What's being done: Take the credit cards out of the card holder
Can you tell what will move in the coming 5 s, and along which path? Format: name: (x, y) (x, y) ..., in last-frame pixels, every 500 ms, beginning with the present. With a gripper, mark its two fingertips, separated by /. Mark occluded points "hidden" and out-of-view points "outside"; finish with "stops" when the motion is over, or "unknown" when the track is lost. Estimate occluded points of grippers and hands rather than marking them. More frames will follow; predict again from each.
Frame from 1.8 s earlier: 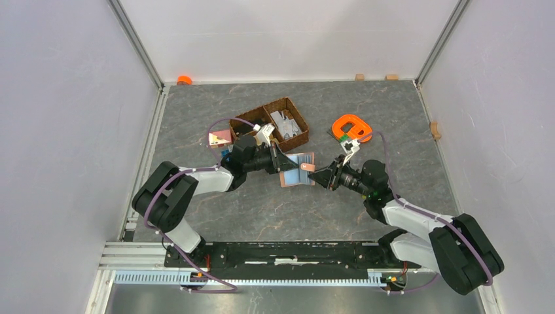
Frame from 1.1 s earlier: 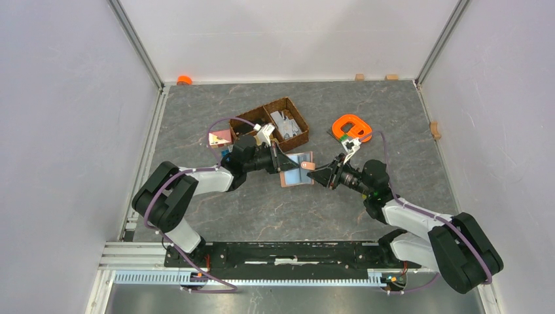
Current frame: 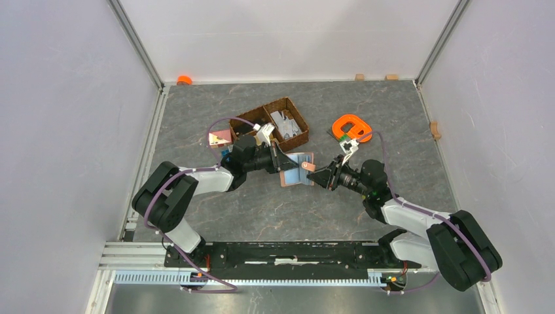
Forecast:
robot's left gripper: (298, 165)/(298, 165) (297, 168)/(297, 168) (297, 169)/(297, 169) (301, 170)/(301, 170) (304, 172)/(317, 175) (301, 168)/(313, 170) (296, 161)/(306, 162) (300, 160)/(300, 160) (291, 164)/(291, 164) (290, 166)/(290, 166) (295, 164)/(295, 164)
robot's right gripper: (307, 175)/(310, 173) (305, 178)/(311, 174) (302, 180)/(309, 176) (306, 179)/(307, 178) (310, 178)/(312, 177) (313, 175)/(315, 174) (317, 171)/(319, 171) (313, 170)/(315, 169) (317, 164)/(327, 160) (305, 169)/(309, 164) (305, 170)/(308, 168)

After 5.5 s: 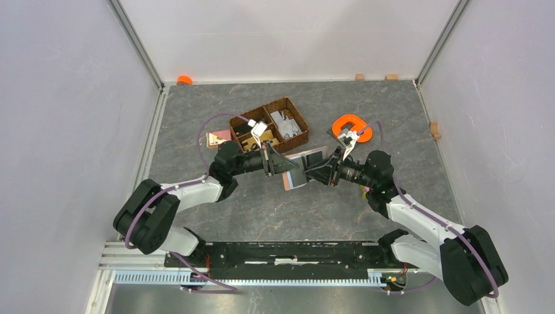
tan leather card holder: (304, 167) (307, 171) (308, 173) (308, 173) (301, 172) (296, 169) (285, 165) (249, 157) (226, 154) (218, 157) (217, 157)
black credit card: (315, 164) (316, 169) (317, 173) (317, 173) (313, 170) (313, 168) (310, 162) (293, 139) (279, 127) hidden hidden
robot's left gripper: (299, 165)/(299, 165) (301, 167)/(301, 167) (301, 167)/(301, 167) (300, 166)/(300, 166) (300, 166)/(300, 166) (295, 164)/(295, 164) (280, 156)/(280, 156) (236, 147)/(236, 147) (215, 153)/(215, 153) (211, 156)/(211, 156) (211, 156)/(211, 156)
robot's right gripper: (305, 171)/(308, 168) (306, 174)/(306, 174) (310, 172)/(310, 172) (312, 171)/(312, 171) (310, 174)/(311, 171) (313, 171)/(313, 171) (318, 165)/(318, 165) (291, 136)/(291, 136) (270, 118)/(270, 118) (258, 117)/(258, 117) (257, 119)/(256, 116)

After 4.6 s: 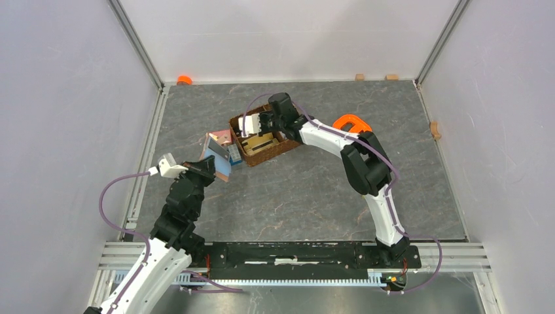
tan leather card holder: (217, 157) (217, 157) (227, 156) (260, 156) (290, 161) (295, 170) (294, 180) (306, 180) stops
robot's left gripper: (211, 156)/(211, 156) (211, 156)/(211, 156) (221, 153)/(221, 153) (255, 150)/(255, 150) (288, 154)/(288, 154) (287, 167)/(287, 167) (281, 173)/(291, 171) (301, 174)/(302, 174) (306, 179)/(308, 179) (299, 175)/(303, 175) (247, 148)/(269, 148)
robot's right gripper: (258, 119)/(258, 119) (255, 120)/(254, 114) (265, 129)/(272, 106) (297, 148)/(317, 132) (322, 163)/(345, 153) (324, 163)/(349, 156) (327, 162)/(351, 155) (325, 163)/(349, 155) (326, 162)/(350, 156) (336, 157)/(360, 152) (356, 154)/(382, 150)

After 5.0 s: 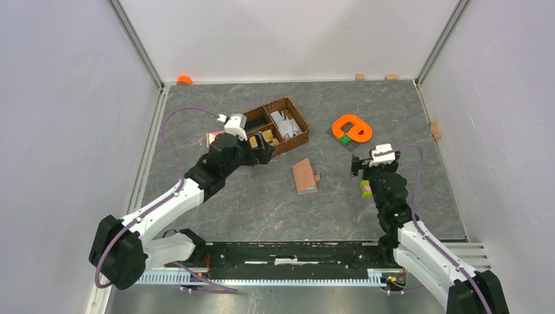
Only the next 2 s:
robot's left gripper: (252, 147)/(273, 148) (211, 149)/(234, 148) (195, 160)/(218, 157) (191, 153)/(213, 149) (192, 151)/(214, 147)
robot's right gripper: (354, 154)/(380, 150) (366, 165)/(391, 162) (370, 160)/(395, 158) (374, 148)/(400, 148) (371, 152)/(397, 151)

